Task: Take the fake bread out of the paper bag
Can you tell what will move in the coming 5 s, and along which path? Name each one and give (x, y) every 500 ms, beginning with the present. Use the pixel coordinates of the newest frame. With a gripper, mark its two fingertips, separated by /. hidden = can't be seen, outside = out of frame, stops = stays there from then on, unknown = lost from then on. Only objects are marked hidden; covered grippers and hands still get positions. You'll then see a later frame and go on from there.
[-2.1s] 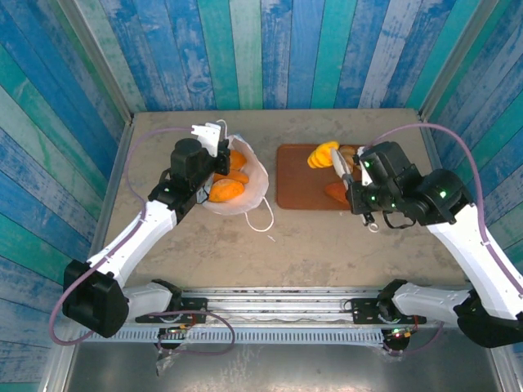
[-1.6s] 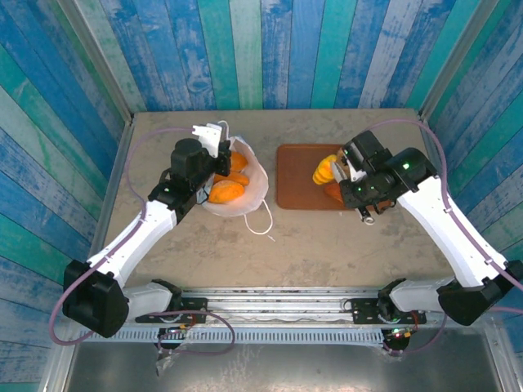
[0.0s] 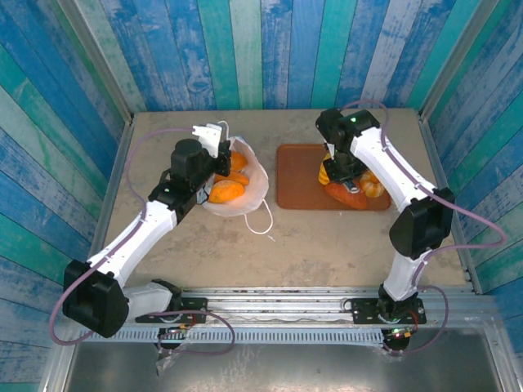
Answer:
white-tipped tongs: (340, 173) (337, 168) (337, 164) (337, 163) (338, 155) (331, 162) (308, 188) (279, 202) (265, 202) (259, 202) (252, 205)
robot's right gripper: (341, 182)/(347, 180) (336, 176)/(346, 173) (336, 171)/(345, 168) (334, 168)/(345, 165) (333, 163)/(344, 160) (331, 161)/(343, 159) (300, 204)/(310, 199) (278, 211)/(288, 203) (264, 212)/(274, 203) (259, 211)/(269, 201) (254, 212)/(264, 203)

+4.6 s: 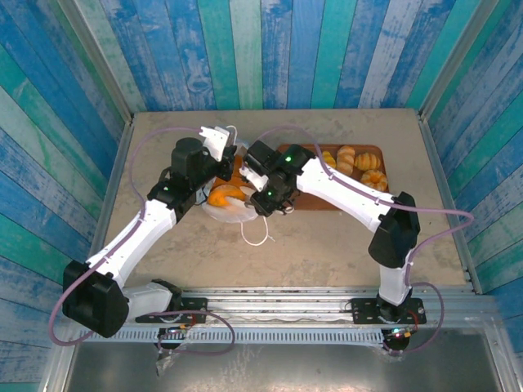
paper bag: (224, 180) (224, 180) (227, 178) (227, 179) (227, 179) (227, 179) (226, 179) (226, 178) (224, 174) (221, 172) (219, 169)
oval sesame bread: (226, 196) (224, 194) (223, 193) (224, 194) (224, 194) (224, 194) (224, 193) (223, 191) (231, 175) (256, 160) (290, 156)
long orange bread: (229, 183) (230, 182) (232, 182) (232, 181) (232, 181) (232, 181) (232, 181) (231, 180) (228, 178) (223, 177) (221, 175)
round orange bun: (237, 167) (237, 167) (238, 167) (238, 167) (238, 167) (238, 167) (238, 166) (236, 165) (231, 163) (226, 162) (221, 159)
white-tipped tongs: (258, 203) (251, 206) (246, 207) (253, 201) (254, 203) (251, 204) (247, 206) (247, 201) (259, 193) (288, 187) (322, 189)
robot's left gripper: (236, 148)/(236, 148) (236, 147)/(236, 147) (237, 146)/(237, 146) (237, 147)/(237, 147) (237, 146)/(237, 146) (237, 146)/(237, 146) (237, 146)/(237, 146) (237, 146)/(237, 146) (231, 143)/(231, 143) (220, 137)/(220, 137) (219, 136)/(219, 136)
robot's right gripper: (258, 213)/(269, 203) (252, 214)/(262, 206) (247, 219)/(257, 211) (253, 211)/(264, 202) (255, 213)/(266, 205) (251, 213)/(263, 207) (247, 216)/(258, 210) (246, 210)/(254, 206) (257, 196)/(265, 191) (287, 196)/(296, 191) (321, 198)/(331, 193)

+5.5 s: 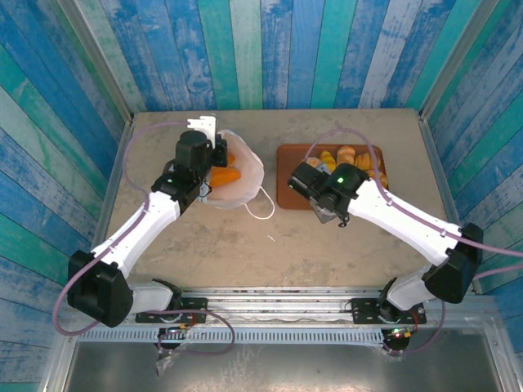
oval sesame bread: (315, 168) (311, 178) (312, 184) (311, 187) (309, 189) (307, 189) (304, 190) (300, 193) stops
white-tipped tongs: (329, 191) (324, 199) (326, 204) (326, 210) (324, 211) (321, 211) (316, 209) (312, 207) (311, 203) stops
robot's right gripper: (331, 205)/(340, 199) (328, 208)/(336, 202) (332, 213)/(339, 207) (331, 223)/(339, 215) (328, 228)/(337, 219) (323, 228)/(333, 219) (318, 225)/(329, 215) (311, 218)/(323, 208) (311, 210)/(324, 201) stops

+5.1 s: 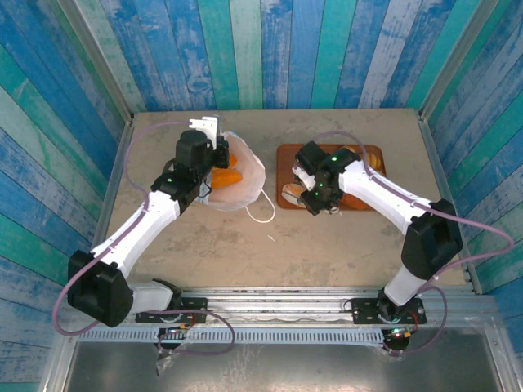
paper bag: (220, 171) (220, 171) (220, 171) (220, 171) (221, 171) (221, 171) (223, 173) (227, 177) (227, 181) (225, 180) (223, 178)
oval sesame bread: (296, 194) (304, 192) (314, 191) (316, 192) (317, 193) (317, 193) (317, 194) (317, 194) hidden hidden hidden
white-tipped tongs: (310, 201) (317, 199) (325, 199) (326, 195) (323, 188) (320, 180) (289, 191) (270, 199) (260, 199) (256, 196) (253, 193)
robot's left gripper: (223, 138)/(223, 138) (223, 138)/(223, 138) (223, 138)/(223, 138) (223, 138)/(223, 138) (223, 139)/(223, 139) (224, 139)/(224, 139) (227, 140)/(227, 140) (233, 148)/(233, 148) (237, 152)/(237, 152) (237, 152)/(237, 152) (232, 150)/(232, 150)
robot's right gripper: (310, 210)/(322, 201) (316, 207)/(327, 199) (329, 209)/(341, 202) (328, 210)/(341, 203) (327, 202)/(341, 194) (320, 189)/(335, 183) (285, 203)/(298, 194) (266, 210)/(278, 201) (259, 211)/(270, 201) (261, 210)/(271, 198) (260, 206)/(269, 194)

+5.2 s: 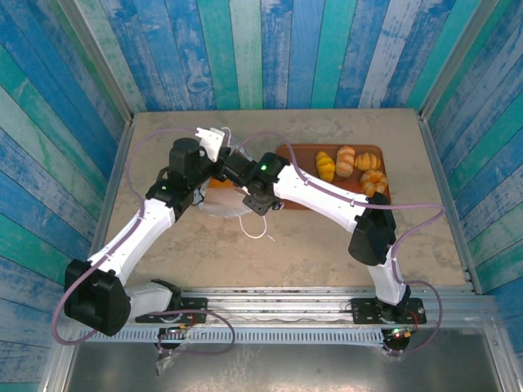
paper bag: (222, 177) (225, 178) (227, 179) (226, 178) (225, 177) (225, 172) (219, 171) (212, 171) (206, 170) (201, 170) (197, 171)
long orange bread: (222, 180) (223, 182) (225, 183) (223, 184) (222, 183) (227, 179) (240, 170) (254, 161) (269, 151) (285, 153) (297, 154)
round orange bun: hidden hidden hidden hidden hidden (227, 163) (220, 166) (210, 169) (200, 173) hidden hidden
white-tipped tongs: (252, 192) (253, 193) (255, 195) (253, 194) (252, 192) (257, 189) (273, 185) (291, 182) (309, 179) (312, 182) (313, 183)
robot's left gripper: (231, 150)/(231, 150) (232, 148)/(232, 148) (234, 149)/(234, 149) (235, 149)/(235, 149) (234, 148)/(234, 148) (231, 144)/(231, 144) (221, 140)/(221, 140) (213, 142)/(213, 142) (207, 141)/(207, 141) (205, 142)/(205, 142) (197, 142)/(197, 142)
robot's right gripper: (260, 206)/(269, 194) (261, 208)/(269, 197) (264, 208)/(273, 197) (260, 205)/(269, 193) (263, 202)/(268, 194) (264, 199)/(270, 191) (268, 195)/(274, 187) (288, 190)/(295, 182) (310, 192)/(318, 185) (322, 195)/(331, 190) (309, 198)/(317, 193)

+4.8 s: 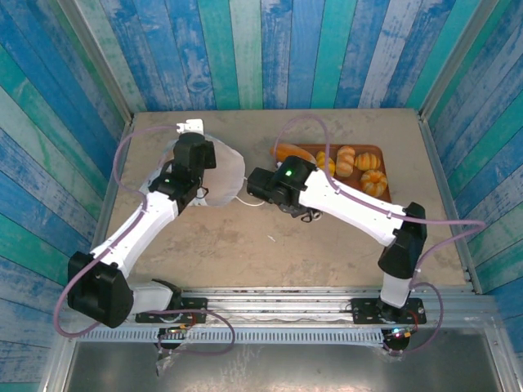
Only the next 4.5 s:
long orange bread: (294, 155) (301, 152) (310, 148) (301, 153) (299, 153) (301, 155) stops
white-tipped tongs: (311, 185) (315, 179) (320, 173) (314, 175) (314, 177) (317, 179) (317, 182) (314, 182) (303, 185) (283, 190)
robot's right gripper: (312, 197)/(321, 193) (312, 193)/(321, 189) (320, 184)/(328, 180) (316, 185)/(323, 180) (316, 188)/(322, 183) (319, 192)/(328, 184) (321, 196)/(331, 187) (319, 198)/(330, 189) (314, 190)/(326, 182) (278, 200)/(291, 193)

